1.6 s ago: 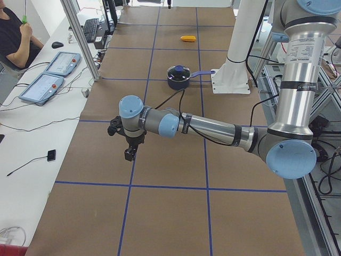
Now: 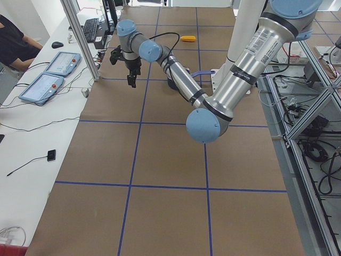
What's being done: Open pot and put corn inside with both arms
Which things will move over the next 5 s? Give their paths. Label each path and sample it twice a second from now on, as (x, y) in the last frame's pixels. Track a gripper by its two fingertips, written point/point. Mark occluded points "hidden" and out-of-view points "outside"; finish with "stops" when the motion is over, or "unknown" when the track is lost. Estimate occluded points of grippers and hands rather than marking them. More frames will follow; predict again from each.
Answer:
robot's left gripper: (135, 87)/(139, 75) (153, 69)/(156, 59) (166, 64)/(169, 55) (171, 67)/(173, 58) (173, 70)/(176, 62) (176, 71)/(179, 63) (176, 71)/(178, 64) (176, 71)/(178, 65) (176, 71)/(178, 66) (176, 70)/(178, 64) (170, 66)/(172, 60)
robot's right gripper: (166, 6)/(166, 2) (171, 6)/(171, 2) (176, 12)/(176, 8) (180, 20)/(180, 16) (182, 25)/(182, 20) (184, 27)/(183, 22) (185, 30)/(184, 25) (186, 33)/(184, 28) (186, 34)/(185, 29) (187, 35)/(185, 30) (187, 40)/(185, 34)

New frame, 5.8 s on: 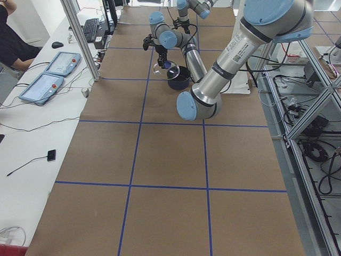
glass lid with blue knob: (166, 70) (162, 71) (160, 80) (159, 90) (158, 105) (157, 118) (157, 125) (157, 133) stops
yellow corn cob: hidden (188, 38) (187, 38) (186, 39) (181, 41) (178, 45) (180, 52) (183, 60) (182, 67) (181, 74) (180, 79)
robot's left gripper: (163, 69)/(165, 62) (160, 70)/(162, 63) (156, 77)/(159, 70) (155, 88)/(159, 81) (152, 102)/(157, 95) (152, 117)/(158, 111) (151, 129)/(157, 122) (150, 132)/(157, 124) (146, 132)/(154, 122) (144, 131)/(152, 121) (139, 128)/(147, 117)
robot's right gripper: (189, 40)/(187, 35) (190, 41)/(188, 36) (190, 41)/(189, 39) (186, 41)/(185, 39) (177, 41)/(176, 39) (180, 49)/(178, 46) (183, 58)/(182, 56) (185, 63)/(184, 61) (183, 69)/(181, 67) (182, 68)/(180, 65) (170, 50)/(170, 47)

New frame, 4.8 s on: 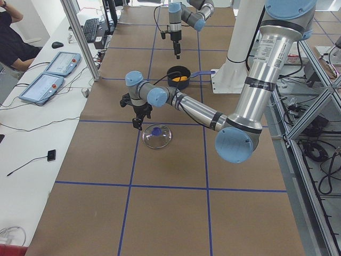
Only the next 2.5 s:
robot's left gripper: (141, 129)/(149, 119) (137, 129)/(146, 117) (136, 151)/(146, 137) (143, 169)/(153, 153) (147, 170)/(156, 154) (147, 171)/(156, 154)
robot's right gripper: (178, 59)/(176, 55) (158, 37)/(158, 33) (152, 23)/(152, 18) (156, 11)/(156, 5) (164, 9)/(165, 4) (165, 9)/(166, 4)

